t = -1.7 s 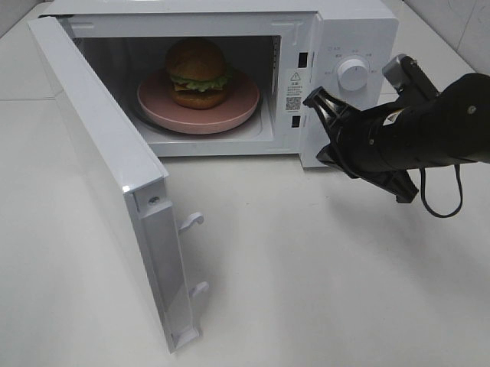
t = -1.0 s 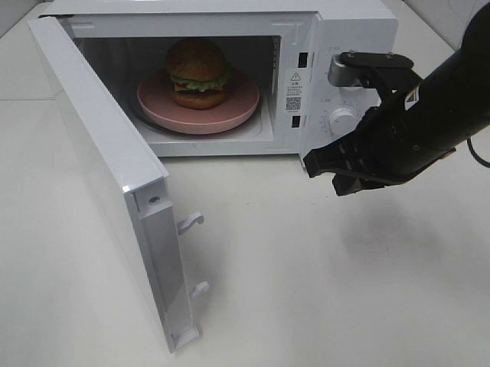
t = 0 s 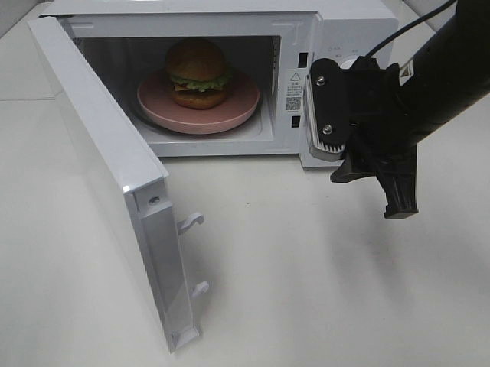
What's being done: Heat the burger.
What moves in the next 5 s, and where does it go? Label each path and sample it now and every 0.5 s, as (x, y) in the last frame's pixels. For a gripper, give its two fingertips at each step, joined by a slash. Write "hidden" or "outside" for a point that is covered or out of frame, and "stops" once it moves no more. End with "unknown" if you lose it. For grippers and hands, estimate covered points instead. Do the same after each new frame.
pink plate: (198, 100) (198, 100) (198, 100) (198, 100) (198, 100) (198, 100) (198, 101) (202, 104) (211, 108) (212, 119) (209, 115)
burger: (198, 73) (198, 73) (198, 73) (198, 73) (198, 73) (198, 73) (199, 75) (206, 78) (218, 82) (216, 92) (214, 86)
right gripper: (332, 179)/(345, 153) (293, 174)/(301, 143) (255, 167)/(260, 133) (228, 158)/(232, 124) (217, 150)/(221, 117) (218, 146)/(221, 116) (217, 143)/(219, 122) (215, 140)/(217, 130) (216, 145)/(218, 136) (226, 158)/(227, 148) (234, 159)/(234, 149)

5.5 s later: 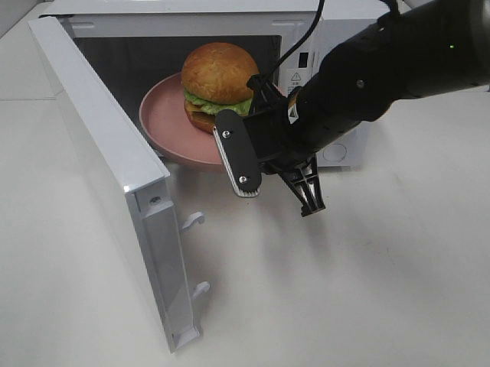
pink plate: (218, 121) (272, 134) (326, 148) (381, 161) (449, 154) (469, 138) hidden hidden hidden hidden hidden
burger: (222, 89) (279, 100) (336, 111) (394, 122) (465, 121) (488, 133) hidden hidden hidden hidden hidden
right gripper: (260, 167)/(258, 157) (327, 184)/(325, 173) (393, 201)/(391, 189) (459, 218)/(458, 205) outside outside outside outside outside outside outside

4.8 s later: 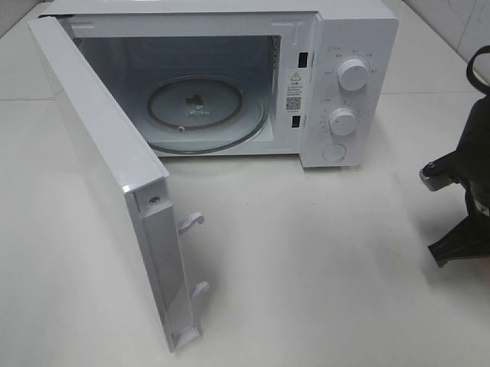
right gripper: outside (484, 275)/(488, 261) (473, 265)/(487, 254) (451, 248)/(470, 237) (435, 230)/(478, 220) outside outside outside outside outside outside

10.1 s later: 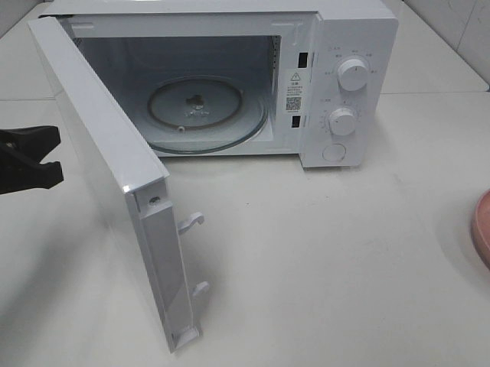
white microwave door: (119, 173) (152, 153) (180, 121) (182, 104) (182, 99) (181, 96) stops
left gripper: (58, 135)/(61, 172) (103, 131)/(103, 171) (137, 123)/(139, 159) (164, 109)/(170, 141) (191, 97)/(200, 128) (204, 97)/(213, 127) (222, 98)/(230, 127) (242, 92)/(254, 118) (262, 85)/(278, 110) (301, 99)/(308, 125) (310, 122)/(307, 151)

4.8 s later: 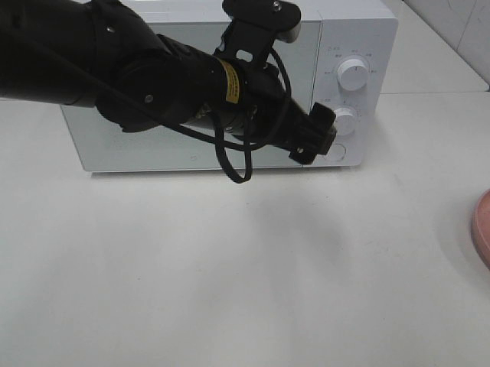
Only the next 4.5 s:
left gripper: (332, 115)/(329, 143) (277, 133)/(273, 162) (211, 151)/(201, 191) (60, 80)/(70, 145) outside outside outside outside outside outside

